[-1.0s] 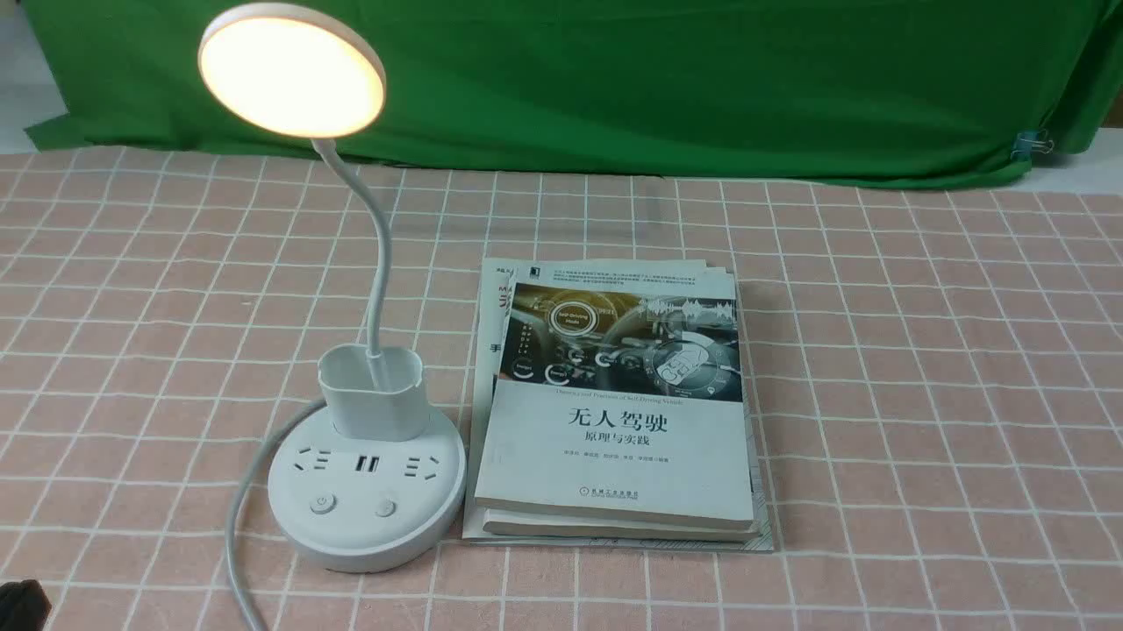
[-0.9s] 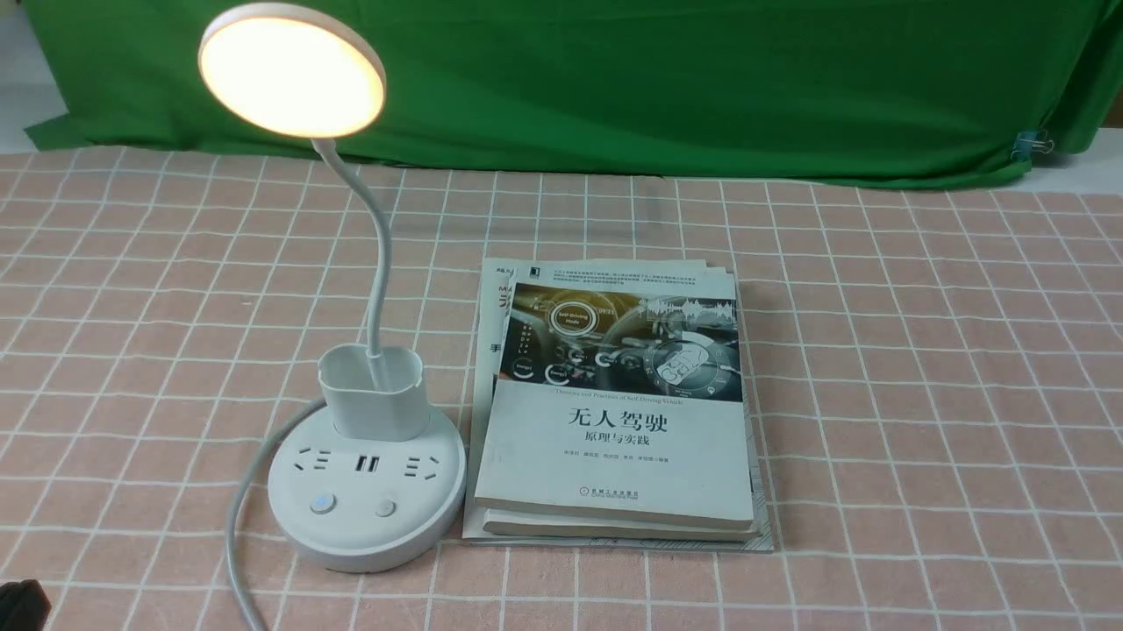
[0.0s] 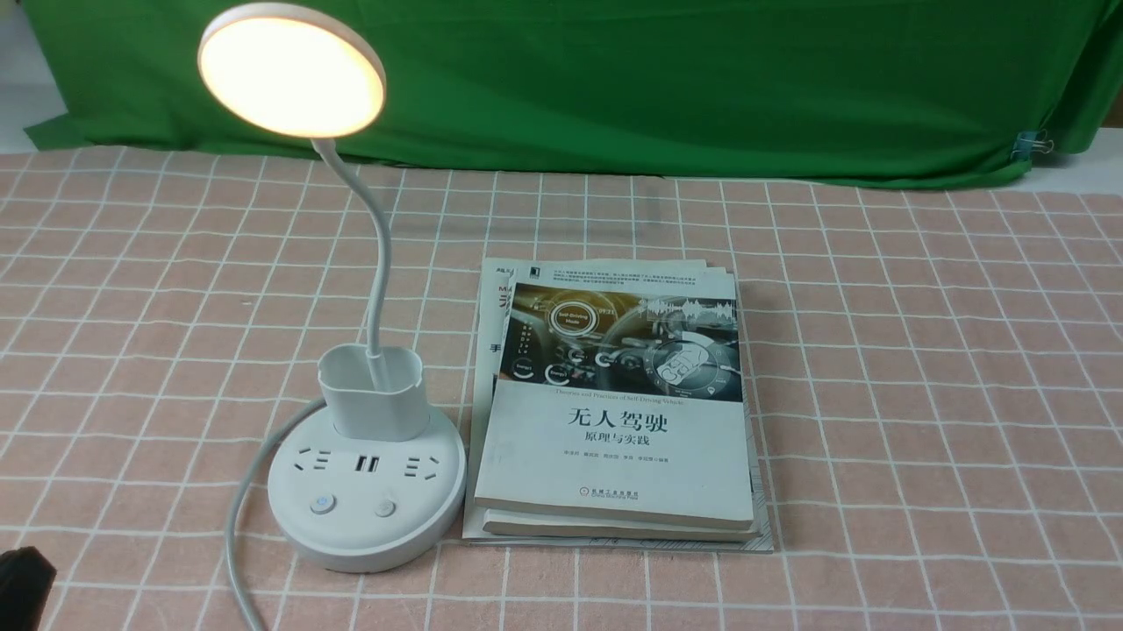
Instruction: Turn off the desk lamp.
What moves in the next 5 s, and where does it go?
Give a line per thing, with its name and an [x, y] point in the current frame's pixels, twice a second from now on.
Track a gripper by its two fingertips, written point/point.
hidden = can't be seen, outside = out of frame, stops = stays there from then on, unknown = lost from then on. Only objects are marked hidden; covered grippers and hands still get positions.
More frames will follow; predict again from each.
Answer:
robot's left gripper: [29, 544]/[30, 544] outside [145, 472]/[146, 472] [303, 539]/[304, 539] [379, 466]/[379, 466] [398, 478]/[398, 478] [399, 450]/[400, 450] [408, 476]/[409, 477] [400, 448]/[400, 449] [404, 486]/[404, 486] [331, 468]/[331, 468]

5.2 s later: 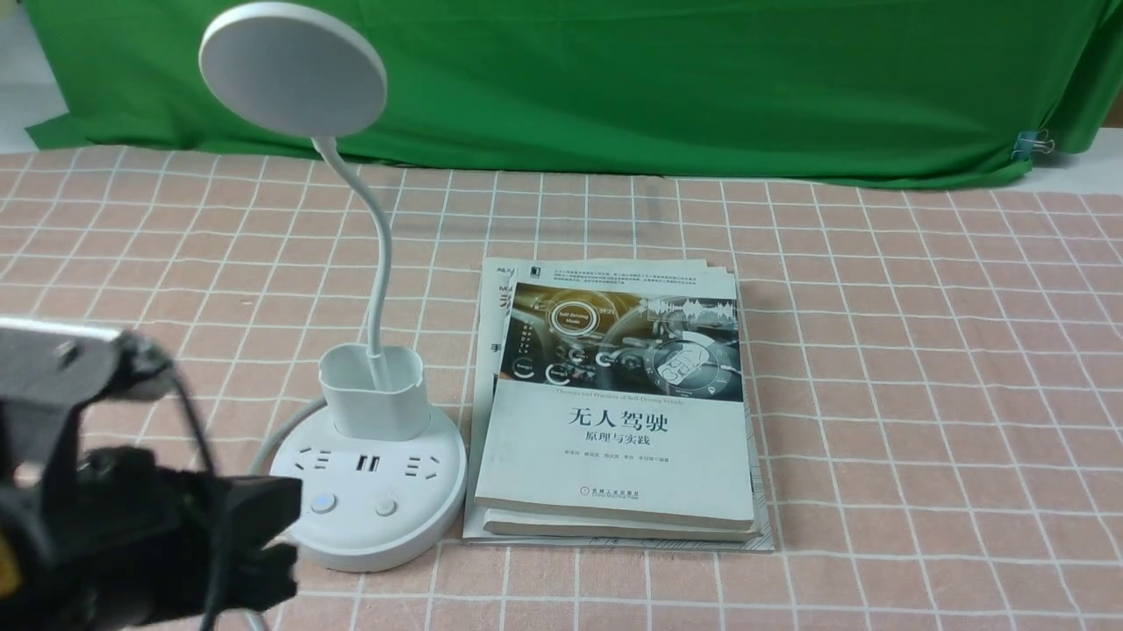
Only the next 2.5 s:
robot's left gripper: [299, 473]/[300, 473] [254, 517]/[254, 517] [184, 485]/[185, 485] [18, 547]/[19, 547] [39, 572]/[40, 572] [39, 572]/[40, 572]

